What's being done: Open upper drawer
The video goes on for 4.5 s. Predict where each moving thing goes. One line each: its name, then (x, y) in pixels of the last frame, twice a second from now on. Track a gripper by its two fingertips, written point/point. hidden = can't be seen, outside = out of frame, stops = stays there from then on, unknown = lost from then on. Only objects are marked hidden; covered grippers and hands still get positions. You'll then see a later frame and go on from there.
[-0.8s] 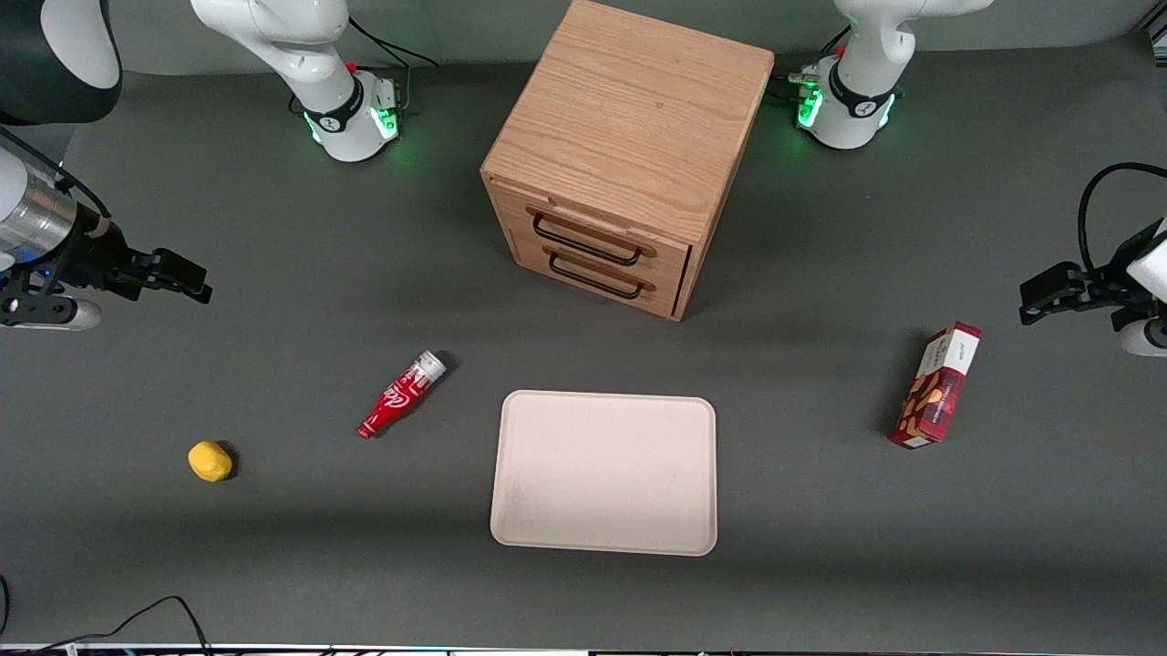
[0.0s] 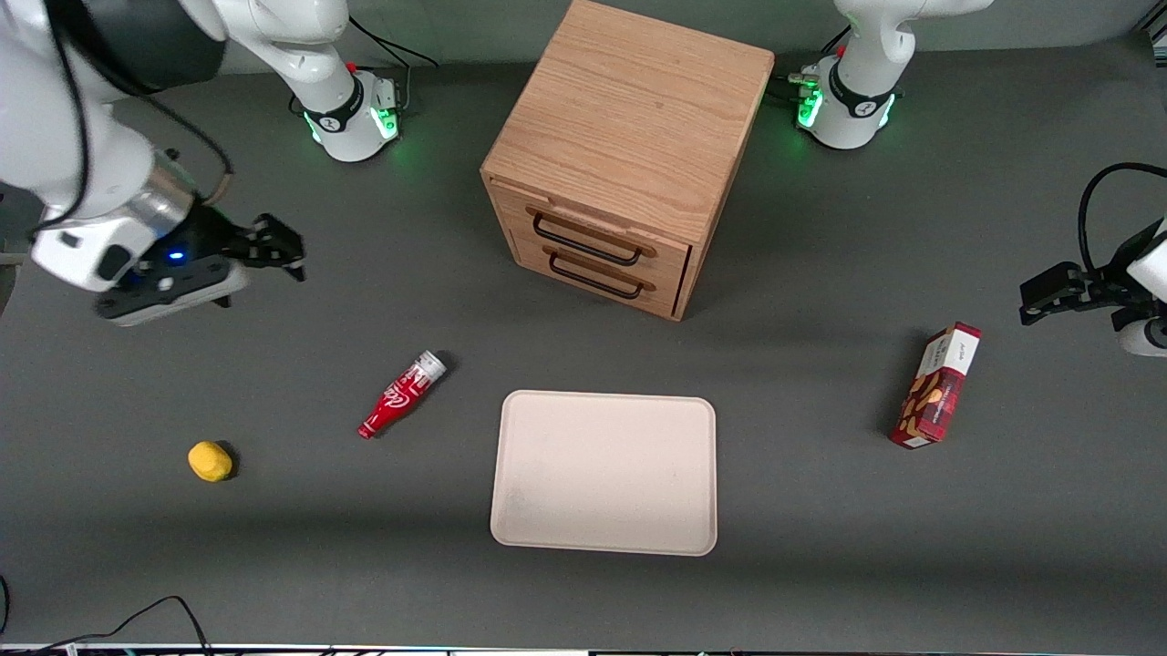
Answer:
upper wooden drawer with black handle: (613, 186) (613, 186) (613, 186) (612, 188) (608, 199) (597, 224) (582, 257) (571, 283) (567, 293) (567, 293)
gripper: (231, 301)/(299, 277) (413, 289)/(463, 241) (538, 289)/(568, 235) (554, 291)/(579, 238) (560, 301)/(584, 250) (537, 342)/(563, 292) (511, 381)/(541, 331) (488, 415)/(520, 364) stops

